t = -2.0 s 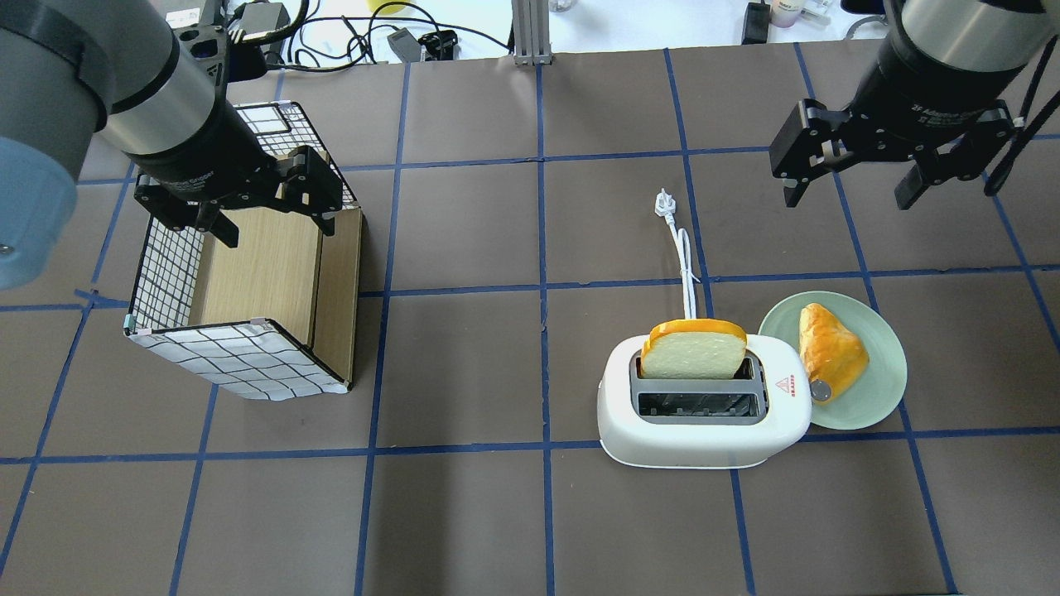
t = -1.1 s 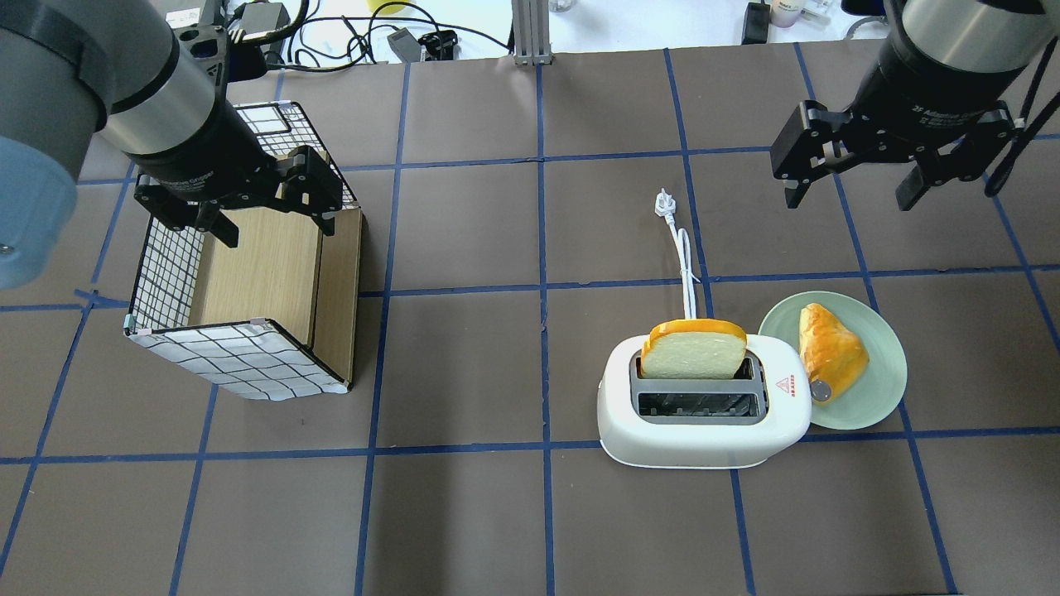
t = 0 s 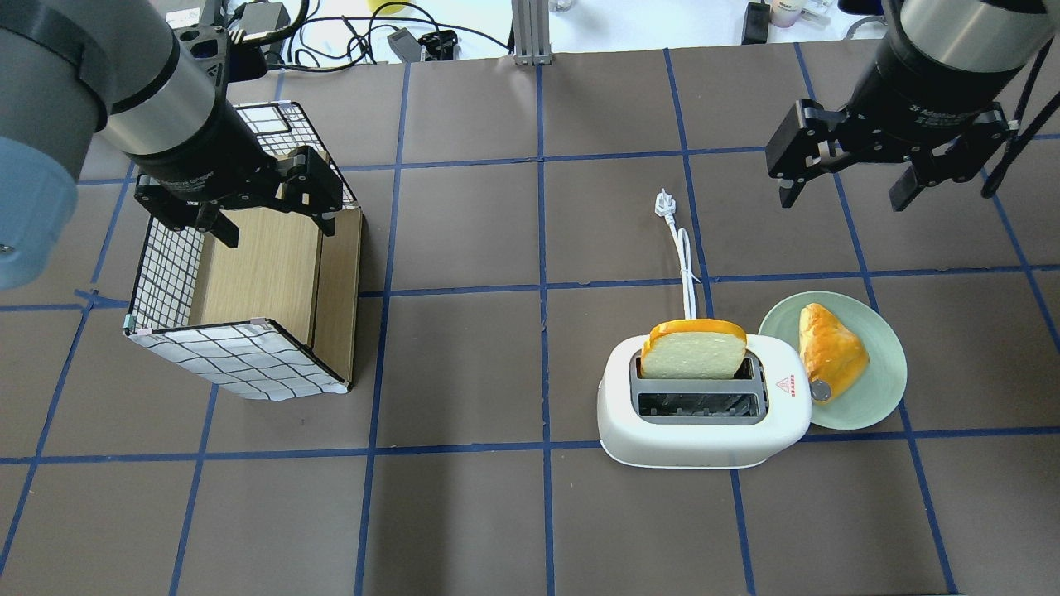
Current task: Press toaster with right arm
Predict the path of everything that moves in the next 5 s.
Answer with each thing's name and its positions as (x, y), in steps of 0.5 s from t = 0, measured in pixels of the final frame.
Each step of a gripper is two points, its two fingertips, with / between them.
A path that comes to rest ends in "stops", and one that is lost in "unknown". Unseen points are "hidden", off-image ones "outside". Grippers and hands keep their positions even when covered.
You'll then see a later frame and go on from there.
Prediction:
robot's right gripper: (788, 199)/(890, 203) (786, 200)/(888, 203) (795, 210)/(878, 209) (849, 226)/(850, 226) (883, 223)/(883, 223) (858, 237)/(859, 237) (859, 257)/(859, 257) (852, 276)/(853, 276) (877, 314)/(878, 314) (848, 358)/(848, 358) (832, 385)/(833, 385)

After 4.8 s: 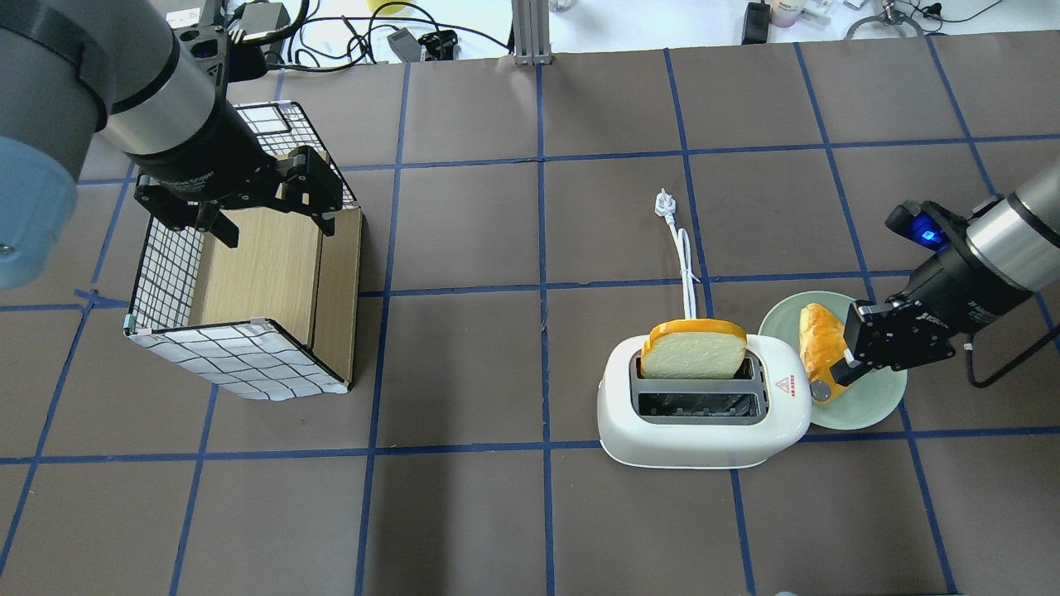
robot's right gripper: (836, 377)/(836, 378) (831, 397)/(832, 397) (834, 403)/(834, 403) (831, 405)/(832, 405) (828, 404)/(828, 405) (821, 408)/(822, 408) (823, 407)/(824, 407) (867, 386)/(867, 386) (930, 325)/(982, 337) (952, 275)/(1040, 299) (914, 219)/(1013, 241)

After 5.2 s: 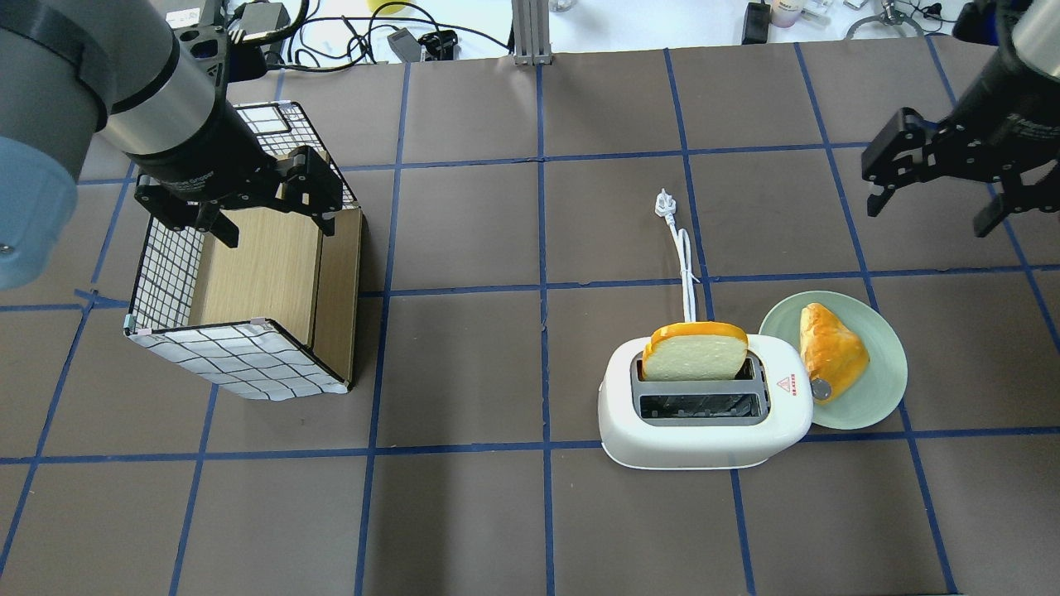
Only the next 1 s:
robot's right gripper: (871, 210)/(970, 229) (771, 215)/(869, 233) (755, 221)/(852, 238)

